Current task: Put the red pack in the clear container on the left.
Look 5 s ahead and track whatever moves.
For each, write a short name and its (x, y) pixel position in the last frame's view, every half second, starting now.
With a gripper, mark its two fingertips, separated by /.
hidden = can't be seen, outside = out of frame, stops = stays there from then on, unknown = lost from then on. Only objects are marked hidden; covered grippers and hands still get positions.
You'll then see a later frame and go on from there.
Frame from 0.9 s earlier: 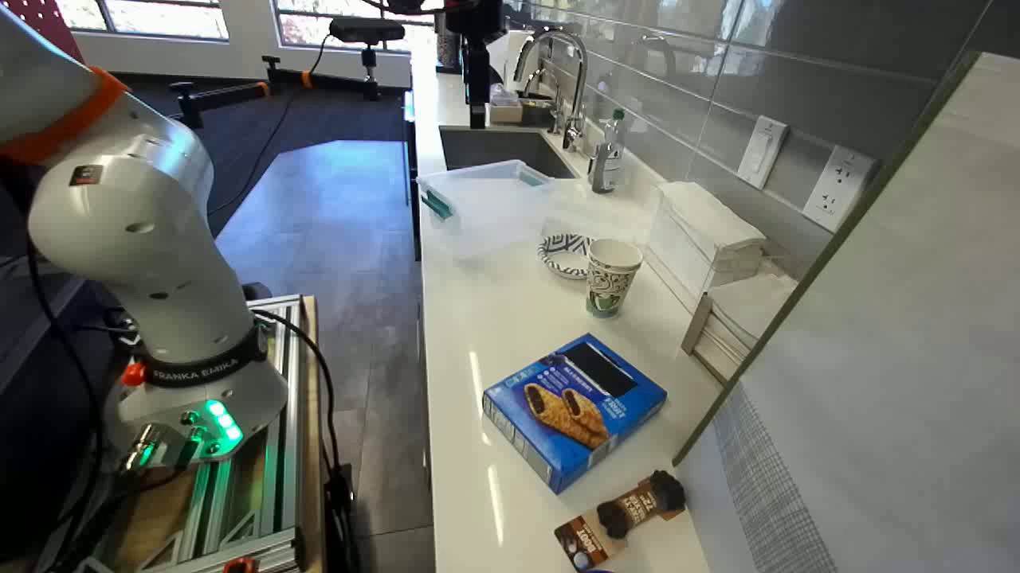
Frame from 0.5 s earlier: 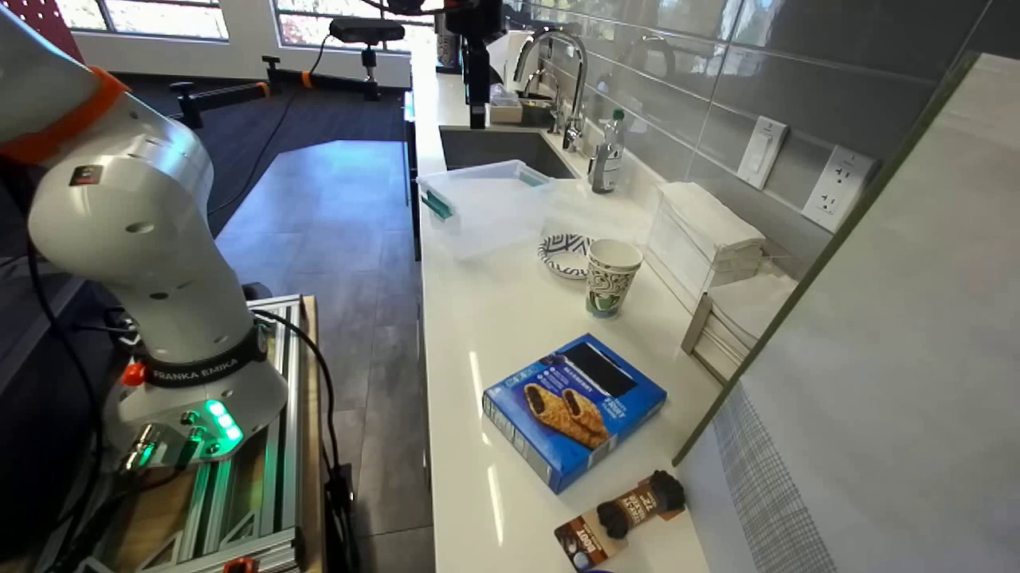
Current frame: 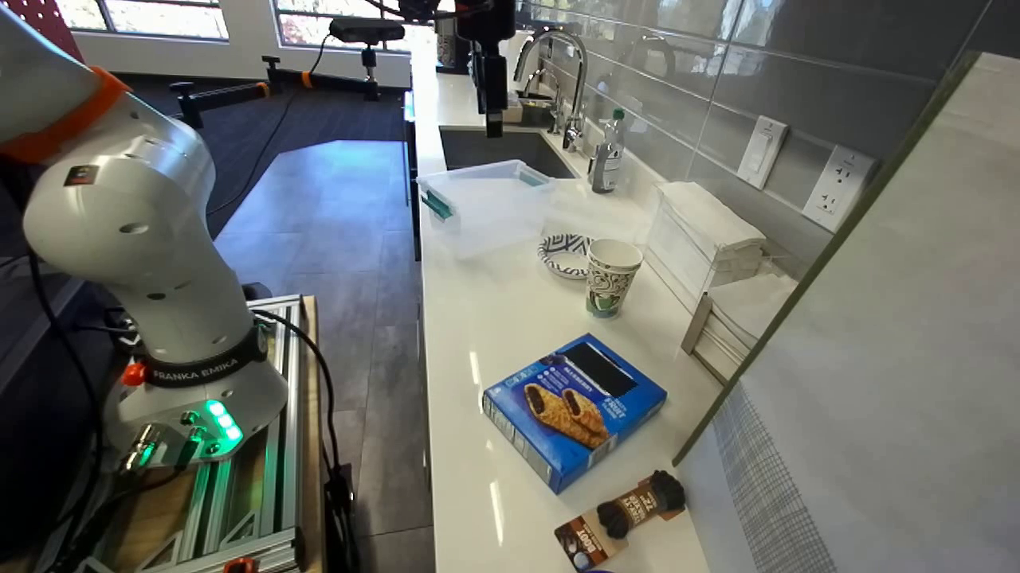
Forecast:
reddish-brown pack of boot laces: (620, 519) (620, 519) (620, 519) (620, 519) (620, 519) (620, 519) (620, 519) (620, 518) (615, 502) (575, 396) (534, 290)
gripper: (498, 139)/(488, 118) (532, 208)/(506, 181) (577, 357)/(547, 299) (585, 385)/(556, 321) (621, 414)/(583, 348) (660, 465)/(610, 396) (657, 524)/(623, 470) (652, 523)/(630, 488) (649, 520)/(635, 497) (662, 446)/(645, 425) (578, 293)/(563, 280)

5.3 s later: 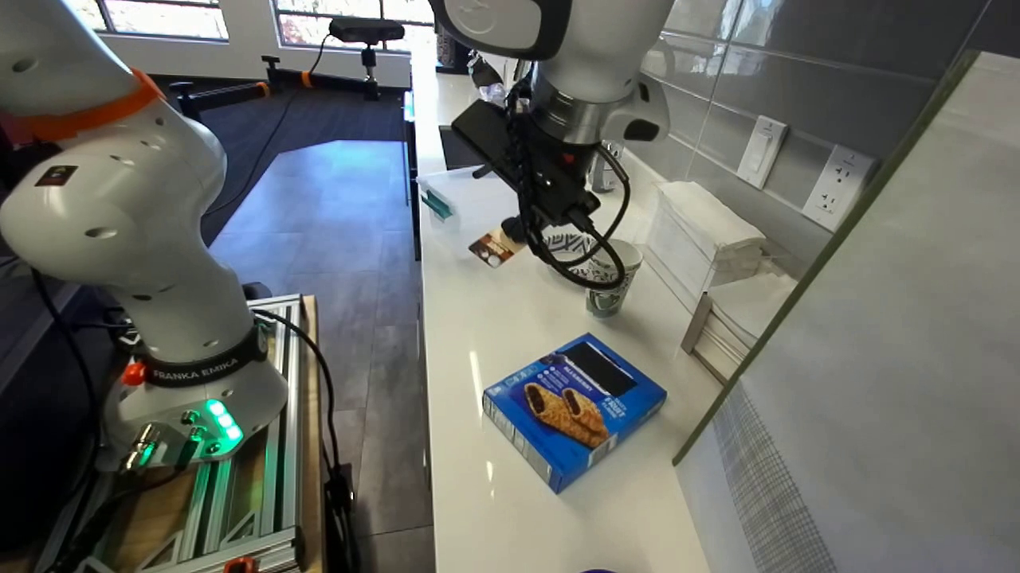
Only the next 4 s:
reddish-brown pack of boot laces: (513, 234) (499, 208) (492, 190) (494, 182) (496, 175) (486, 198) (475, 224) stops
gripper: (541, 229)/(527, 216) (516, 186)/(505, 173) (513, 185)/(502, 172) (492, 167)/(482, 155) (507, 156)/(500, 145) (516, 177)/(505, 160) (512, 166)/(486, 131) (524, 149)/(484, 122) (530, 91)/(479, 80)

